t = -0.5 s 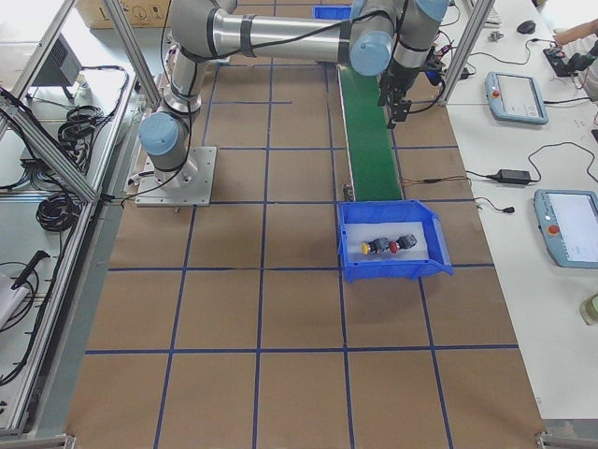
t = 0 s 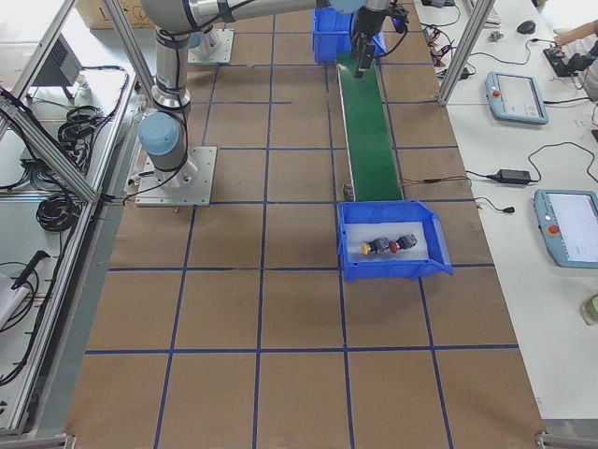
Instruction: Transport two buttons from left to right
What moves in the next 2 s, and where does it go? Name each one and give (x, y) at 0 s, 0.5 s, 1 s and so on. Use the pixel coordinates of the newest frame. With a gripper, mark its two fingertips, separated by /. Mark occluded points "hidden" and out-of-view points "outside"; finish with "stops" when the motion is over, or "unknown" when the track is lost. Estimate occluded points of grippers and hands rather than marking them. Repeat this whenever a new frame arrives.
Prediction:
robot's right gripper: (353, 60)/(358, 77) (338, 49)/(339, 65) (336, 54)/(337, 71) (336, 57)/(337, 75) (337, 62)/(337, 79)

